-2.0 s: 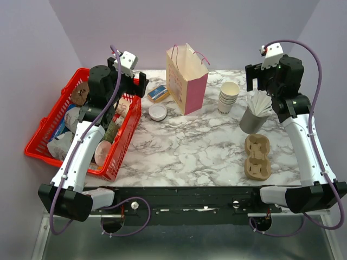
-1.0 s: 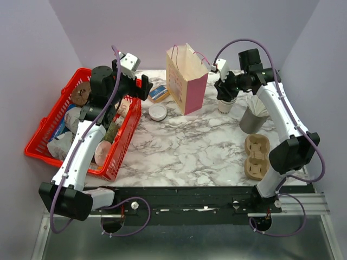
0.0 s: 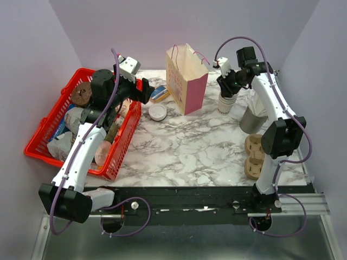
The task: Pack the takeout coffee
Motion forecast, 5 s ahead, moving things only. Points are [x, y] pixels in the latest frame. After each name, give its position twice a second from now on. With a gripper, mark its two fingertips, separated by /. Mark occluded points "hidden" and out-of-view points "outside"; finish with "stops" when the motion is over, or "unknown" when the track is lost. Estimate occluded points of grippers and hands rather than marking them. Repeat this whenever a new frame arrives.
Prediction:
dark paper coffee cup: [229, 93] [229, 93] [229, 93] [231, 91] [233, 89] [235, 88] [234, 88] [234, 89] [234, 88] [233, 90] [222, 109]
robot's left gripper: [137, 78]/[154, 87] [137, 78]/[154, 87] [138, 78]/[155, 87] [172, 103]/[179, 122] [214, 111]/[213, 130] [226, 102]/[225, 119] [229, 94]/[229, 109] [228, 95]/[228, 110] [228, 97]/[227, 112] [228, 95]/[230, 112] [198, 93]/[205, 115]
robot's right gripper: [221, 96]/[225, 92] [223, 96]/[225, 94] [225, 94]/[225, 94] [227, 90]/[227, 90] [230, 87]/[230, 87] [230, 87]/[230, 87] [228, 88]/[228, 88] [227, 90]/[227, 90] [228, 89]/[228, 89] [235, 76]/[235, 76] [230, 94]/[230, 94]

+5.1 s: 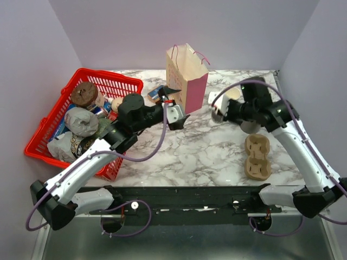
dark paper coffee cup: [219, 114] [195, 134] [192, 140] [192, 143] stops
robot's left gripper: [182, 92]/[191, 114] [157, 102]/[171, 117] [152, 104]/[167, 117] [153, 105]/[168, 118] [158, 100]/[170, 115] [167, 104]/[174, 113] [163, 111]/[167, 117] [161, 121]/[165, 126] [162, 116]/[165, 121] [161, 113]/[163, 118] [161, 115]/[163, 118]
robot's right gripper: [222, 115]/[222, 115] [199, 139]/[199, 139] [195, 146]/[195, 146] [194, 150]/[193, 147] [205, 132]/[205, 121] [215, 108]/[228, 92] [214, 108]/[228, 92] [214, 105]/[227, 90] [213, 104]/[227, 89] [212, 101]/[225, 86] [212, 101]/[225, 86]

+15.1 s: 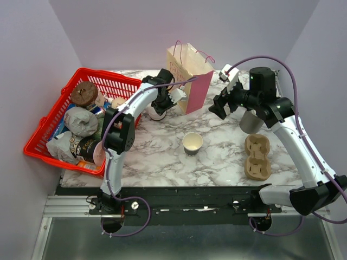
robot's left gripper: [161, 115]/[161, 115] [160, 115]/[160, 115] [160, 114]/[160, 115] [161, 116]/[163, 118] [162, 117]/[163, 117] [161, 116]/[162, 117] [162, 116]/[162, 116] [160, 103]/[160, 103] [158, 109]/[161, 113] [162, 112]/[165, 115] [163, 116]/[164, 117]

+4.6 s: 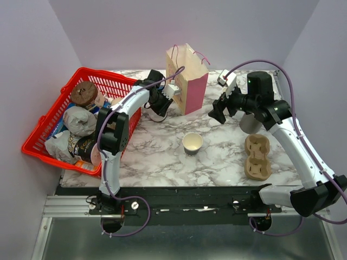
white plastic lid: [158, 113] [158, 112] [158, 109] [161, 110] [164, 112] [171, 117] [184, 123] [196, 130] [197, 133] [193, 133] [191, 133]
white plastic lid: [158, 114] [158, 114] [160, 114] [163, 121] [165, 126] stops
robot's left gripper: [163, 114]/[165, 116] [164, 116]/[164, 117] [164, 112]/[164, 112] [160, 105]/[160, 105] [158, 130]/[158, 130] [183, 137]/[183, 137] [198, 138]/[198, 138] [199, 130]/[199, 130] [195, 133]/[195, 133] [193, 133]/[193, 133] [189, 133]/[189, 133]
robot's right gripper: [209, 113]/[220, 98] [209, 114]/[220, 98] [208, 114]/[219, 98] [208, 114]/[219, 99] [208, 116]/[218, 100] [212, 137]/[218, 117] [211, 144]/[216, 126] [208, 137]/[214, 126] [206, 138]/[211, 128] [203, 137]/[207, 128] [198, 135]/[202, 125]

